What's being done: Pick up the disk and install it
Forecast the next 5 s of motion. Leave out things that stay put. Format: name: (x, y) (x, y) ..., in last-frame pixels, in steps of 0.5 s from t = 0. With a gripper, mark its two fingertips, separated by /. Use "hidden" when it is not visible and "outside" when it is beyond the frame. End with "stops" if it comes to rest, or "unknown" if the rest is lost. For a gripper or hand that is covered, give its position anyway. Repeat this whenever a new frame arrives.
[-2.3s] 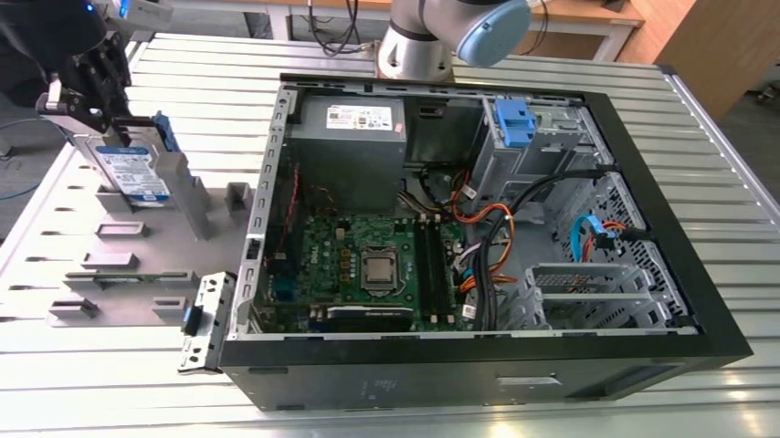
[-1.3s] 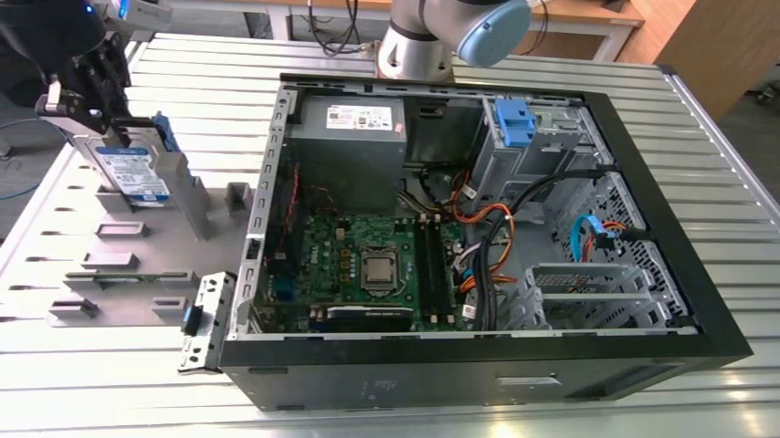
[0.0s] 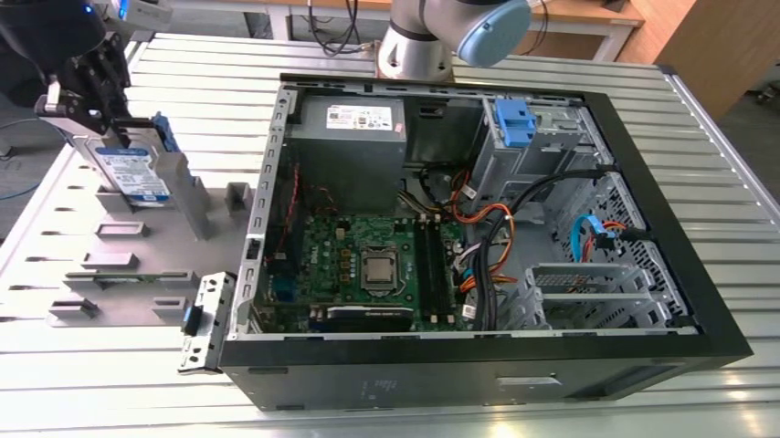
hard disk in blue caddy: (130, 163) (130, 162) (130, 162) (129, 161) (127, 157) (125, 152) (122, 147) (117, 140) (113, 133) stops
gripper: (130, 134)/(123, 149) (129, 132)/(121, 147) (128, 131)/(121, 146) (128, 131)/(121, 146) (128, 131)/(121, 146) (126, 128)/(119, 143) (121, 119)/(113, 134) (115, 109)/(107, 124) (109, 99)/(101, 114) stops

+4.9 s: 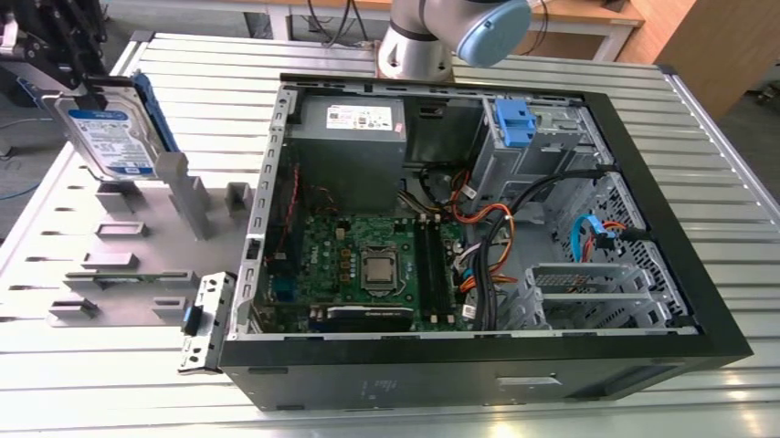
hard disk in blue caddy: (111, 129) (108, 123) (104, 118) (102, 114) (101, 112) (100, 110) (99, 109) (98, 107) (96, 105) (93, 99) (90, 92)
gripper: (107, 95)/(98, 110) (103, 88)/(94, 103) (99, 81)/(89, 96) (97, 77)/(87, 92) (96, 75)/(86, 90) (94, 73)/(85, 89) (94, 72)/(84, 87) (93, 70)/(83, 85) (91, 66)/(80, 81) (87, 58)/(76, 73) (83, 52)/(73, 67)

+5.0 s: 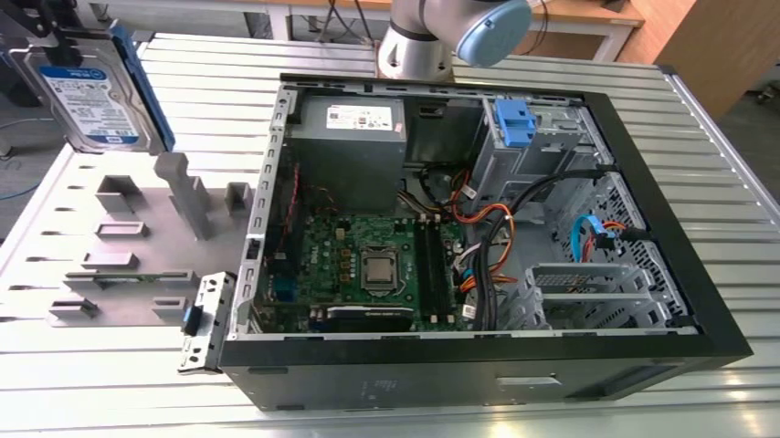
hard disk in blue caddy: (90, 92) (87, 87) (85, 83) (81, 77) (78, 71) (74, 64) (70, 57) (65, 49) (62, 43) (58, 36) (55, 30)
gripper: (83, 52)/(73, 67) (81, 47)/(70, 62) (78, 42)/(67, 57) (74, 35)/(63, 50) (72, 30)/(61, 45) (66, 20)/(54, 35) (59, 7)/(46, 22) (56, 1)/(43, 15) (55, 0)/(42, 15) outside/(37, 6) outside

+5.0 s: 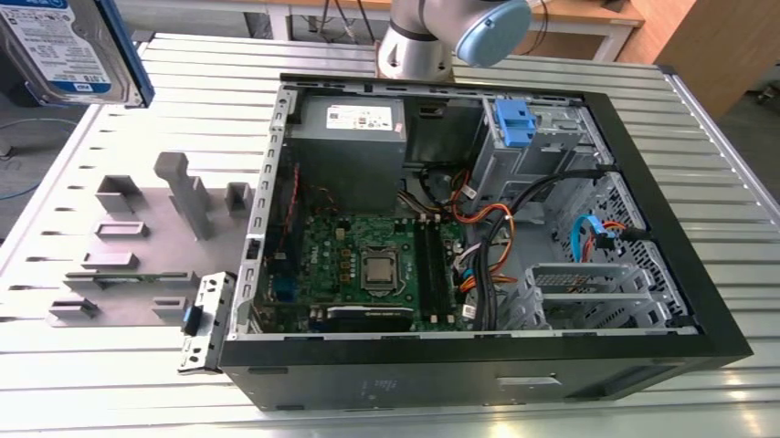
hard disk in blue caddy: (55, 30) (52, 26) (56, 24) (63, 24) (85, 25) (106, 26) (128, 27) (150, 29) (172, 30) (198, 31) (223, 32)

